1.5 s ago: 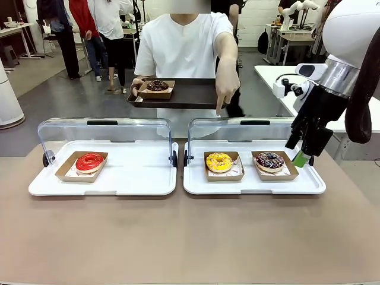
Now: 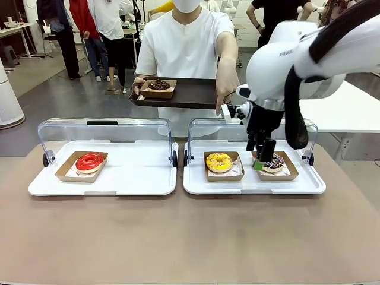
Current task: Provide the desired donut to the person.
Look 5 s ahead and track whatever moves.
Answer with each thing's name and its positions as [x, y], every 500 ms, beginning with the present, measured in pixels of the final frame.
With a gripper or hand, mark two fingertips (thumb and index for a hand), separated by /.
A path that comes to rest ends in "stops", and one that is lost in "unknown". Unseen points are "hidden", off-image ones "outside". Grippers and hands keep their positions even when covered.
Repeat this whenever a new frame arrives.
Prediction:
human hand on the right: [228, 102]/[217, 115] [227, 102]/[216, 114] [226, 103]/[216, 114] [225, 103]/[215, 113] [225, 102]/[215, 114] [225, 100]/[215, 112] [223, 92]/[213, 101] [229, 86]/[227, 96] [227, 86]/[230, 98] [222, 88]/[227, 99] [222, 87]/[227, 97]
robot's right gripper: [249, 152]/[256, 169] [240, 152]/[244, 169] [238, 154]/[242, 170] [238, 154]/[242, 170] [237, 162]/[240, 179] [237, 168]/[240, 185] [237, 168]/[239, 185] [235, 178]/[235, 181] [235, 177]/[235, 182] [235, 180]/[235, 180] [234, 180]/[234, 181]

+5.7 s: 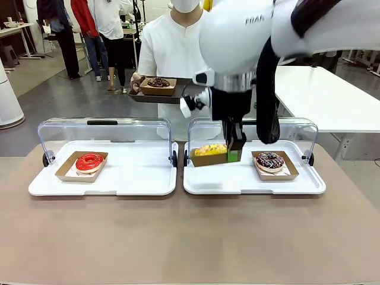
yellow sprinkled donut in paper box: [216, 154] [214, 143] [211, 131] [209, 122] [209, 122] [209, 122] [208, 109] [210, 98] [214, 89] [216, 96] [214, 99]
chocolate donut in paper box: [159, 86] [156, 92] [153, 97] [151, 103] [150, 105] [151, 106] [151, 105] [152, 105] stops
dark brown serving tray: [180, 90] [179, 96] [179, 102] [179, 108] [179, 110] [179, 110] [180, 110] [180, 109] [180, 109] stops
human hand on the left: [141, 78]/[137, 91] [139, 83]/[133, 97] [136, 89]/[130, 103] [134, 94]/[126, 110] [134, 97]/[125, 112] [134, 97]/[126, 112] [135, 96]/[126, 112] [135, 96]/[126, 111] [135, 95]/[126, 110] stops
human hand on the right: [222, 84]/[227, 95] [226, 87]/[230, 100] [229, 91]/[232, 104] [232, 94]/[235, 110] [233, 97]/[236, 112] [234, 97]/[236, 112] [234, 97]/[236, 113] [232, 96]/[237, 112] [230, 96]/[237, 112] [232, 94]/[237, 110] [232, 93]/[237, 109]
robot's right gripper: [231, 160]/[232, 160] [226, 128]/[226, 129] [225, 128]/[225, 129] [225, 128]/[225, 129] [225, 128]/[225, 129] [225, 128]/[225, 129] [225, 124]/[225, 125] [225, 93]/[225, 94] [228, 89]/[228, 89] [229, 101]/[229, 101] [227, 101]/[228, 102]

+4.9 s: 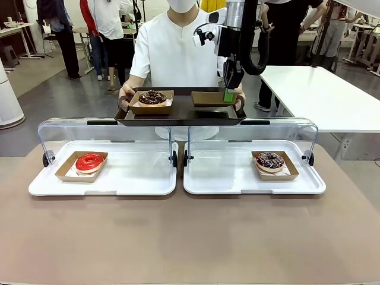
yellow sprinkled donut in paper box: [214, 99] [214, 99] [213, 99] [213, 99] [213, 100] [213, 101] [213, 100] [212, 100] [209, 100] [207, 100] [205, 99]
human hand on the right: [232, 93]/[237, 109] [232, 94]/[237, 110] [233, 93]/[239, 110] [234, 93]/[239, 111] [235, 93]/[239, 111] [235, 93]/[239, 111] [236, 93]/[239, 109] [235, 93]/[239, 109] [230, 93]/[235, 109] [226, 92]/[233, 109] [224, 91]/[231, 108]
robot's right gripper: [227, 101]/[227, 102] [227, 102]/[227, 102] [226, 103]/[226, 103] [225, 102]/[225, 103] [226, 108]/[226, 109] [223, 105]/[227, 112] [222, 103]/[226, 110] [222, 100]/[226, 109] [224, 89]/[228, 99] [248, 97]/[254, 111] [262, 110]/[268, 126]

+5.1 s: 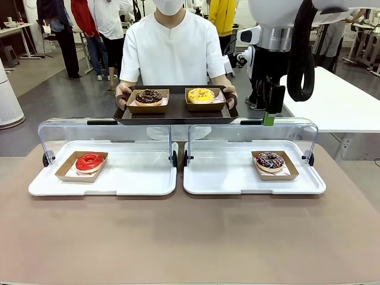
yellow sprinkled donut in paper box: [205, 99] [202, 91] [223, 85] [242, 78] [258, 76] [280, 77] [292, 83] [303, 89] [312, 93] stops
chocolate donut in paper box: [148, 100] [148, 92] [182, 88] [215, 84] [250, 83] [285, 88] [301, 95] [317, 101] [330, 107] stops
dark brown serving tray: [176, 105] [174, 96] [202, 91] [229, 86] [256, 83] [285, 85] [299, 91] [313, 97] [324, 102] stops
human hand on the left: [131, 92]/[124, 106] [133, 84]/[126, 97] [161, 83]/[162, 94] [191, 82]/[200, 92] [232, 83]/[244, 92] [271, 90]/[281, 98] [293, 98]/[302, 106] [316, 106]/[323, 114] [333, 113]/[339, 121] stops
human hand on the right: [223, 91]/[230, 107] [220, 86]/[226, 100] [237, 80]/[243, 92] [252, 74]/[258, 84] [256, 71]/[264, 77] [259, 72]/[268, 73] [272, 76]/[280, 78] [285, 81]/[293, 83] [295, 85]/[302, 87] stops
robot's right gripper: [261, 110]/[267, 125] [260, 110]/[266, 125] [260, 110]/[266, 125] [260, 110]/[266, 125] [261, 108]/[268, 122] [305, 84]/[324, 90] [340, 91]/[356, 103] [338, 106]/[348, 122] [335, 107]/[345, 122] [326, 100]/[339, 114] [323, 113]/[337, 127]

